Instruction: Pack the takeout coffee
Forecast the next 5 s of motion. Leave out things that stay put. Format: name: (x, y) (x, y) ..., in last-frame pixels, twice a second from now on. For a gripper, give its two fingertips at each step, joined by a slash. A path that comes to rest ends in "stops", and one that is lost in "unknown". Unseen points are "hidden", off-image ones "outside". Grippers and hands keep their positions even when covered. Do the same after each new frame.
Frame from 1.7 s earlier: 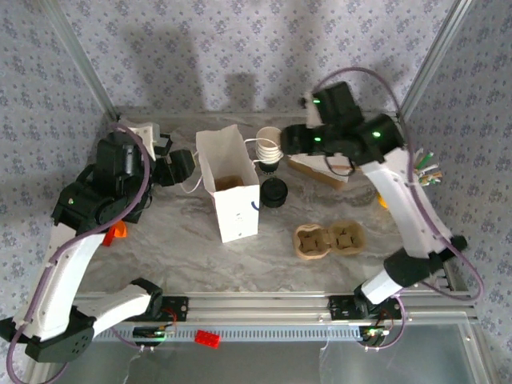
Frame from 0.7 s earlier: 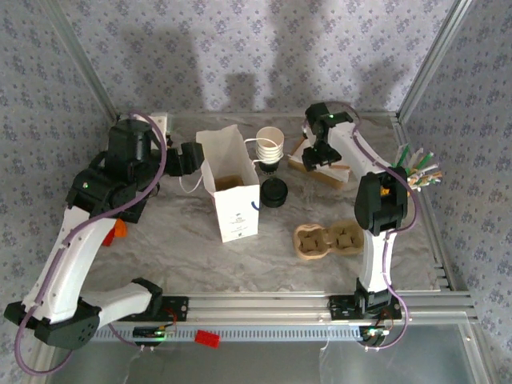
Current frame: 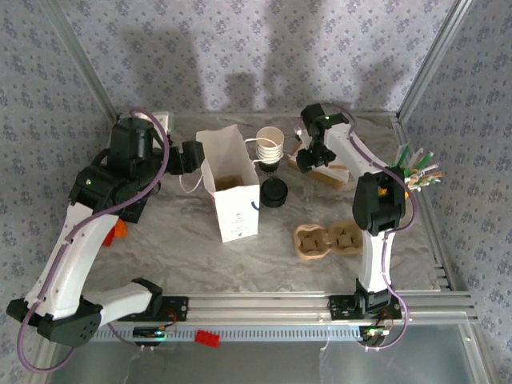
white paper napkin: (324, 152) (325, 151) (326, 145) (329, 128) (322, 125) (302, 138) (288, 138) (280, 152) (272, 156) (255, 145) (230, 147)
robot's left gripper: (169, 149)/(197, 148) (170, 149)/(197, 148) (172, 149)/(199, 148) (171, 141)/(199, 140) (230, 132)/(257, 139) (263, 133)/(286, 155) (262, 130)/(286, 156) (259, 133)/(278, 158) (277, 142)/(279, 146) (253, 126)/(253, 126) (220, 120)/(220, 120)
robot's right gripper: (307, 169)/(321, 163) (317, 166)/(323, 163) (321, 154)/(321, 153) (337, 120)/(337, 120) (334, 113)/(335, 113) (319, 110)/(319, 110) (300, 114)/(300, 114) (292, 128)/(292, 128) (282, 137)/(282, 137) (290, 130)/(295, 125) (289, 132)/(297, 132)

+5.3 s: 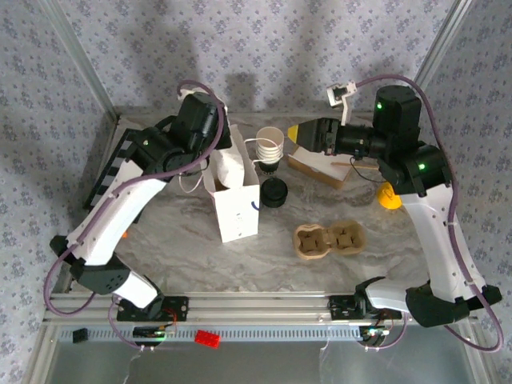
white paper napkin: (229, 162) (231, 173) stops
white paper napkin: (326, 153) (326, 153) (326, 153) (326, 153) (326, 153) (326, 153) (326, 153) (325, 152) (325, 140) (324, 120) (315, 111)
robot's left gripper: (216, 126)/(216, 126) (222, 146)/(223, 146) (222, 142)/(238, 141) (225, 152)/(230, 152) (225, 150)/(237, 149) (198, 137)/(214, 136) (186, 144)/(202, 142) (181, 143)/(198, 140) (183, 140)/(202, 138) (205, 131)/(232, 142) (247, 122)/(274, 146)
robot's right gripper: (290, 131)/(298, 132) (293, 132)/(301, 134) (300, 129)/(308, 132) (305, 130)/(314, 134) (309, 134)/(323, 140) (306, 164)/(325, 163) (304, 170)/(320, 163) (318, 162)/(320, 161) (324, 141)/(324, 141) (327, 111)/(328, 111) (325, 94)/(325, 94)

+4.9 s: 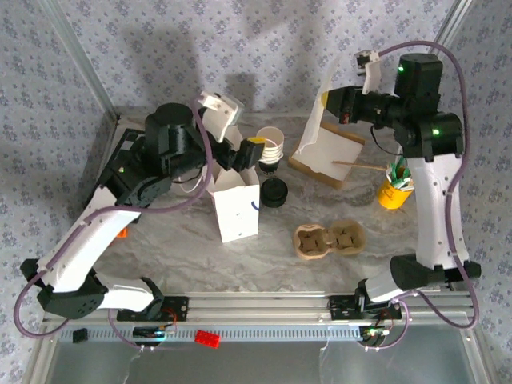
white paper napkin: (318, 109) (304, 118) (308, 121) (267, 126) (266, 136) (265, 143) (266, 144) (255, 135) (222, 142) (225, 150) (229, 166)
robot's left gripper: (234, 117)/(262, 139) (281, 128)/(304, 149) (282, 125)/(282, 125) (242, 105)/(242, 105) (250, 115)/(250, 115) (265, 123)/(265, 123) (266, 130)/(266, 130) (182, 128)/(204, 132) (173, 170)/(194, 166) (167, 171)/(187, 165) (164, 170)/(184, 164)
robot's right gripper: (324, 97)/(324, 97) (308, 99)/(308, 99) (316, 109)/(316, 110) (324, 156)/(338, 148) (288, 169)/(305, 143) (267, 162)/(287, 126) (273, 137)/(274, 137) (266, 128)/(267, 128) (230, 135)/(231, 134) (223, 156)/(239, 145) (225, 148)/(227, 146)

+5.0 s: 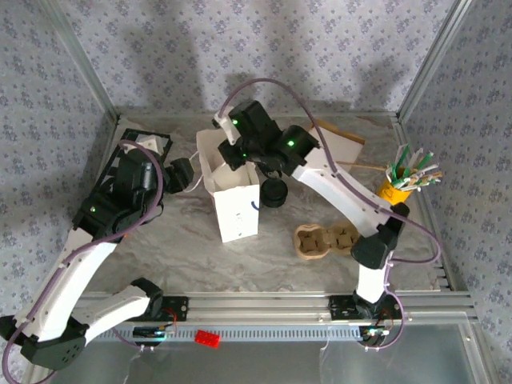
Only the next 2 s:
robot's left gripper: (164, 170)/(184, 164) (161, 169)/(181, 163) (130, 180)/(155, 169) (118, 219)/(146, 206) (141, 193)/(169, 190)
robot's right gripper: (225, 148)/(227, 146) (223, 171)/(226, 168) (272, 146)/(299, 134) (356, 197)/(387, 204) (353, 190)/(380, 196)

